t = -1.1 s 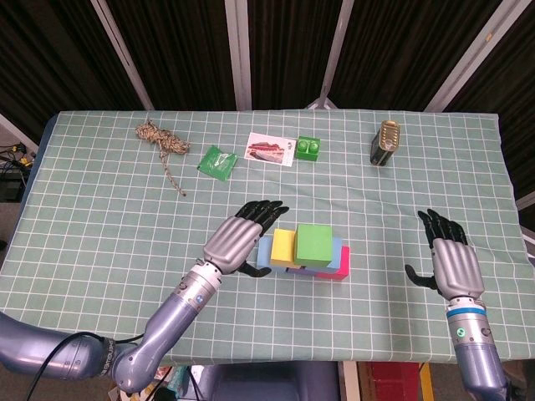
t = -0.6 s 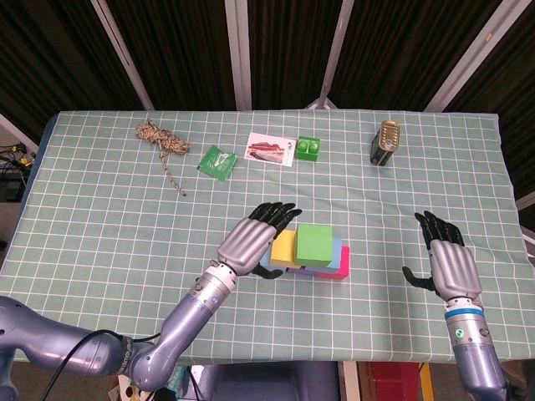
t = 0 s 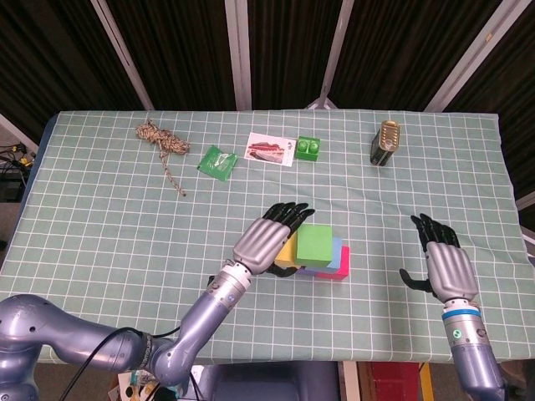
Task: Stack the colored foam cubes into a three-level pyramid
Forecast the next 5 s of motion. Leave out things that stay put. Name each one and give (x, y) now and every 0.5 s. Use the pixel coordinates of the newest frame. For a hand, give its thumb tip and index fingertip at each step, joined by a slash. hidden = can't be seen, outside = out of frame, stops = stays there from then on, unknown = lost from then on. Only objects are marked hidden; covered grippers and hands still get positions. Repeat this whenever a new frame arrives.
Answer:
left robot hand: (296, 269)/(313, 211) (303, 267)/(321, 209) (303, 265)/(320, 208) (303, 264)/(319, 207) (302, 262)/(319, 206) (301, 261)/(318, 205) (299, 260)/(317, 203) (298, 261)/(315, 205) (290, 264)/(307, 201) (247, 253)/(261, 188) (199, 242)/(211, 178)

